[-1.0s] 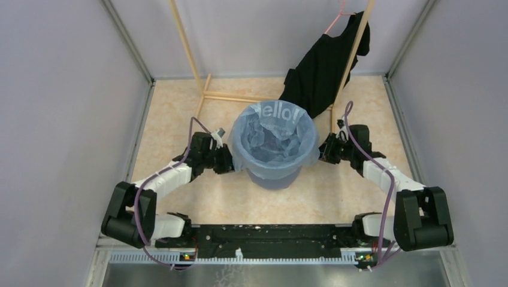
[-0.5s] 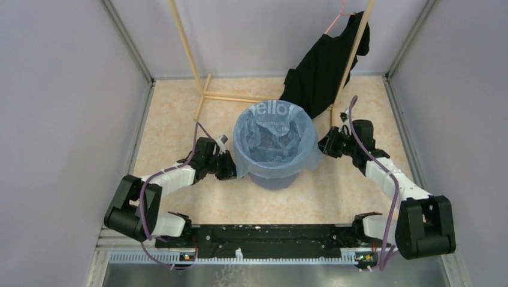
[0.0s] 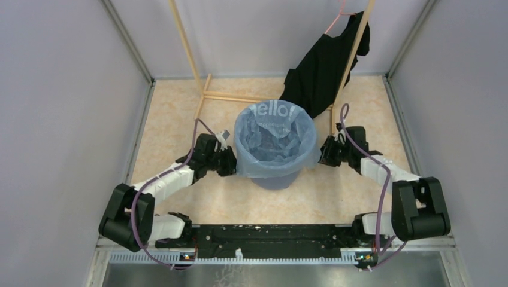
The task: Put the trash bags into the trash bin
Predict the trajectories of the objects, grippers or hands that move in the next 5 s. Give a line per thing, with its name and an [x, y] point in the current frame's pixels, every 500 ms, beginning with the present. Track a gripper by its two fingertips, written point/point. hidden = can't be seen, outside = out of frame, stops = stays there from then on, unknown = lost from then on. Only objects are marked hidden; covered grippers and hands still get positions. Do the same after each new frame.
robot's left gripper: [244, 171]/[245, 171] [242, 176]/[244, 175] [242, 175]/[244, 175] [241, 173]/[243, 173] [240, 172]/[243, 172] [226, 170]/[240, 168] [199, 160]/[216, 155] [193, 159]/[211, 153] [199, 160]/[217, 154] [194, 143]/[216, 139] [199, 128]/[221, 123]
robot's right gripper: [312, 158]/[315, 159] [328, 117]/[348, 120] [262, 117]/[277, 108] [266, 118]/[280, 113] [264, 125]/[282, 118] [260, 154]/[277, 143] [259, 161]/[277, 148] [258, 169]/[276, 158] [255, 156]/[274, 145] [256, 143]/[277, 131] [281, 134]/[301, 119]

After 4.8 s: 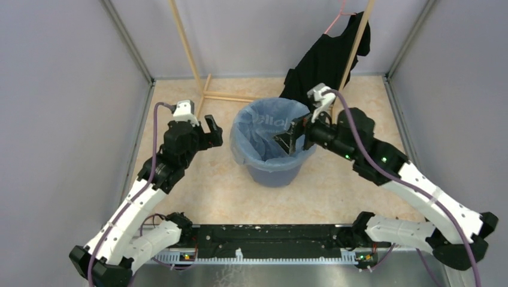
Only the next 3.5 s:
blue plastic trash bin: [274, 142] [274, 142] [283, 146] [309, 159] [322, 166] [342, 167] [361, 169] [364, 169]
translucent blue trash bag: [273, 135] [274, 135] [283, 139] [309, 153] [322, 161] [342, 163] [361, 164] [364, 164]
robot's left gripper: [196, 132]/[219, 129] [210, 128]/[228, 119] [237, 147]/[249, 135] [274, 166]/[287, 155] [270, 167]/[282, 156] [289, 177]/[302, 166] [306, 175]/[319, 165] [237, 135]/[253, 128]
robot's right gripper: [272, 135]/[292, 121] [291, 145]/[311, 131] [305, 154]/[324, 139] [316, 161]/[335, 145] [319, 166]/[338, 149] [314, 167]/[332, 149] [318, 165]/[336, 150] [324, 158]/[343, 142]

